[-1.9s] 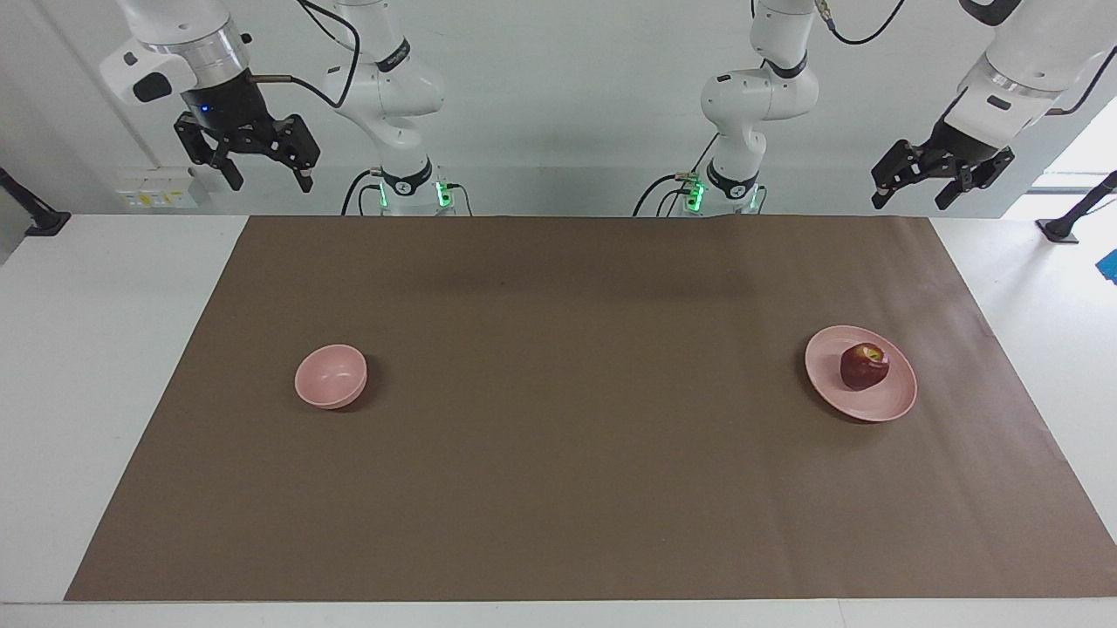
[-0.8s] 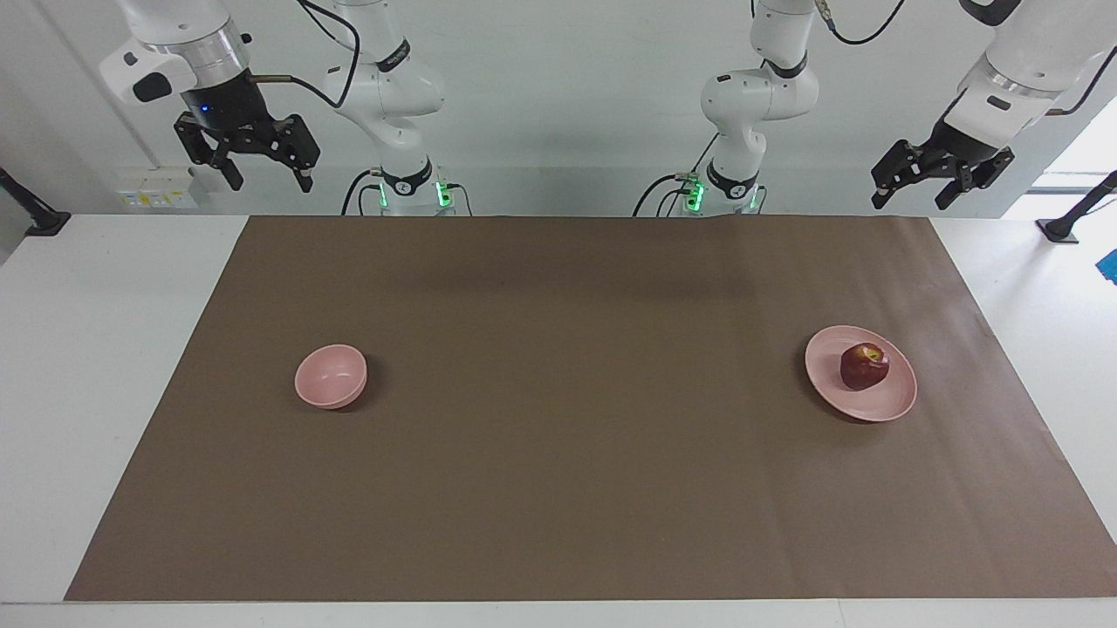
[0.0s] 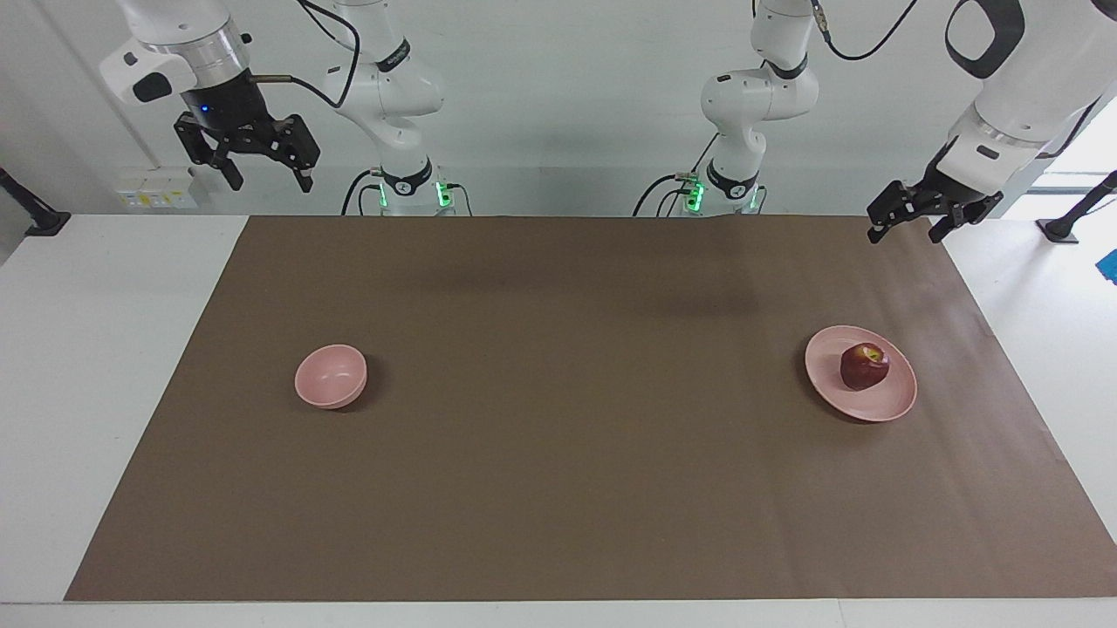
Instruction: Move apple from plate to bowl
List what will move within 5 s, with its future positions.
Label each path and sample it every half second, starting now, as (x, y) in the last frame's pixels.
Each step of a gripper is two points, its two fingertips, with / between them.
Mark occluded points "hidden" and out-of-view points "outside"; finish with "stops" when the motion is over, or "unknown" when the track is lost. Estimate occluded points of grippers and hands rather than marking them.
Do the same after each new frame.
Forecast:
red apple: (864, 366) (864, 366) (864, 366) (864, 366) (865, 366) (867, 365) (865, 353) (853, 340) (807, 336) (755, 315) (709, 273)
robot's left gripper: (875, 238)/(932, 237) (871, 286)/(925, 285) (857, 331)/(907, 330) (855, 365)/(903, 365) (851, 372)/(898, 372) (844, 374)/(884, 375) (840, 360)/(875, 358) (832, 345)/(868, 345) (786, 345)/(820, 340) (730, 327)/(756, 315) (686, 288)/(709, 272)

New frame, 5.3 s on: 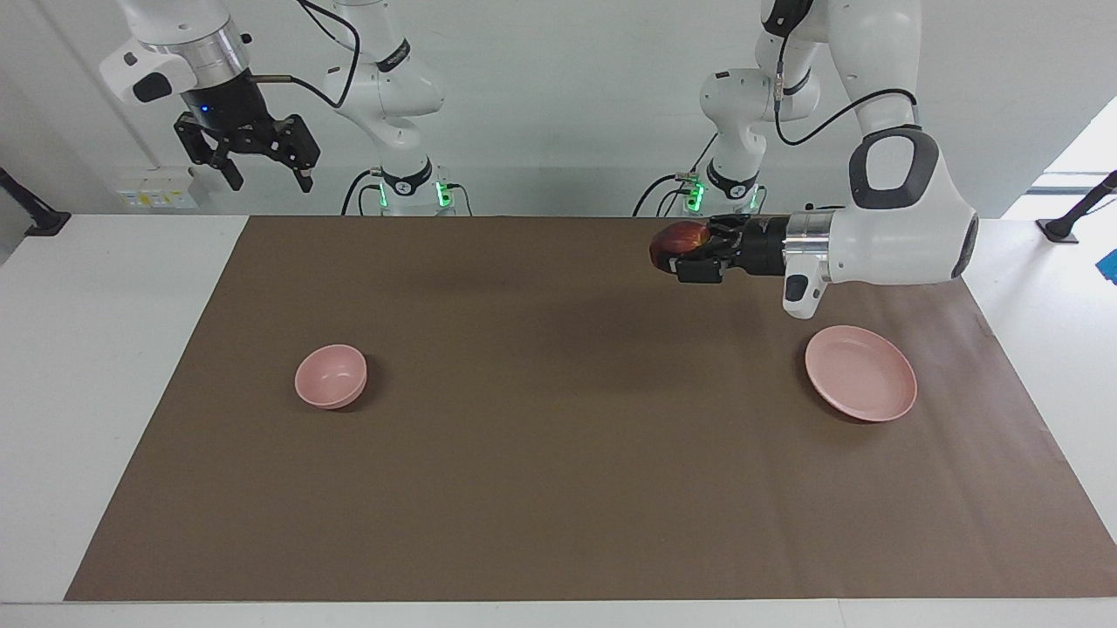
red apple: (679, 246) (632, 203) (591, 192) (548, 196) (503, 177) (486, 169) (479, 167) (473, 167) stops
robot's left gripper: (658, 261)/(676, 238) (608, 208)/(629, 184) (568, 210)/(583, 181) (526, 214)/(539, 183) (476, 192)/(489, 162) (461, 180)/(475, 152) (456, 179)/(470, 152) (448, 179)/(462, 152) stops
robot's right gripper: (238, 185)/(303, 187) (246, 189)/(311, 188) (327, 197)/(372, 178) (397, 196)/(425, 165) (442, 202)/(461, 164) (445, 208)/(461, 167) (457, 202)/(473, 161) (460, 194)/(475, 152) stops

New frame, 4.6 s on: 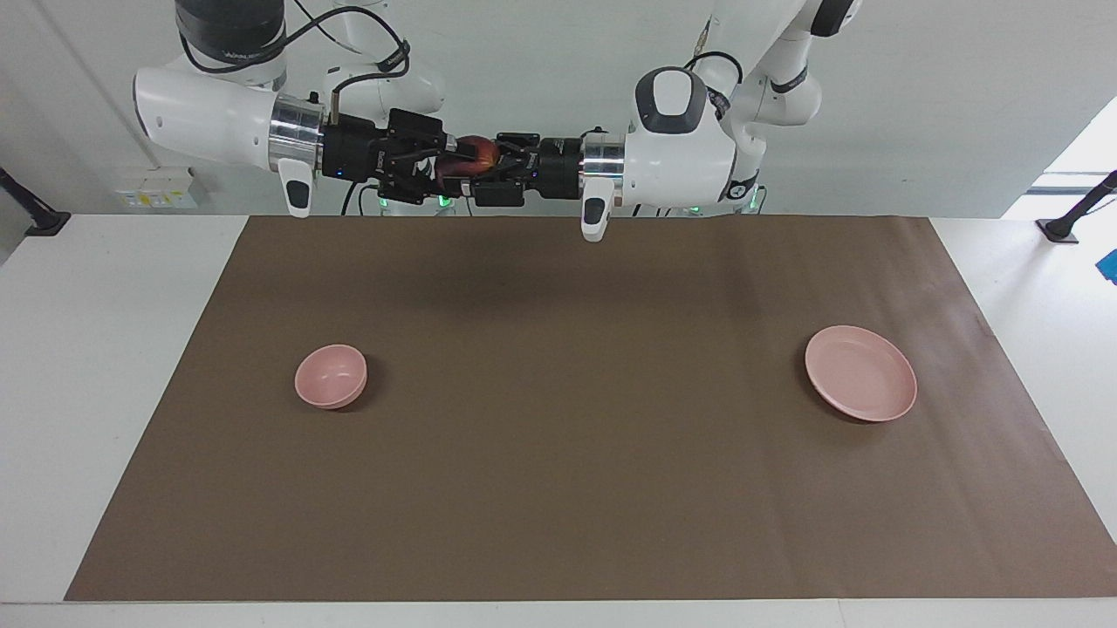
red apple: (468, 166) (470, 168) (467, 175) (432, 210) (373, 278) (342, 332) (328, 360) (328, 368) (330, 373) stops
robot's left gripper: (443, 179)/(459, 150) (449, 184)/(465, 152) (525, 225)/(537, 194) (609, 282)/(624, 251) (710, 323)/(717, 287) (772, 341)/(777, 303) (781, 339)/(795, 305) (785, 328)/(809, 304) (803, 311)/(838, 299) (821, 289)/(869, 291) (852, 266)/(914, 273)
robot's right gripper: (460, 190)/(473, 156) (463, 190)/(476, 157) (463, 191)/(476, 158) (425, 223)/(448, 199) (349, 280)/(389, 268) (313, 342)/(361, 335) (300, 366)/(348, 358) (301, 373)/(348, 367) (306, 380)/(352, 373) stops

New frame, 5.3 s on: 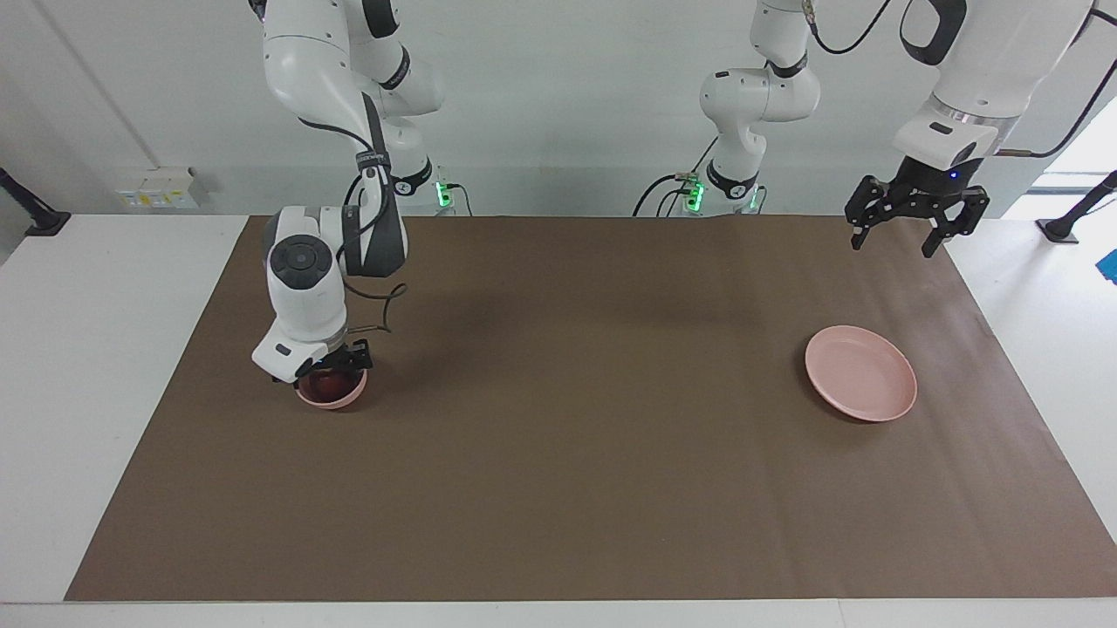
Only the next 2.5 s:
robot's left gripper: (859, 246)/(925, 253) (868, 214)/(934, 216) (889, 235)/(951, 236) (885, 230)/(946, 230) (891, 228)/(951, 227) (883, 217)/(942, 217)
robot's right gripper: (298, 384)/(352, 376) (292, 359)/(350, 355) (294, 273)/(354, 275) (247, 189)/(311, 192) (236, 187)/(301, 188) (236, 185)/(299, 186)

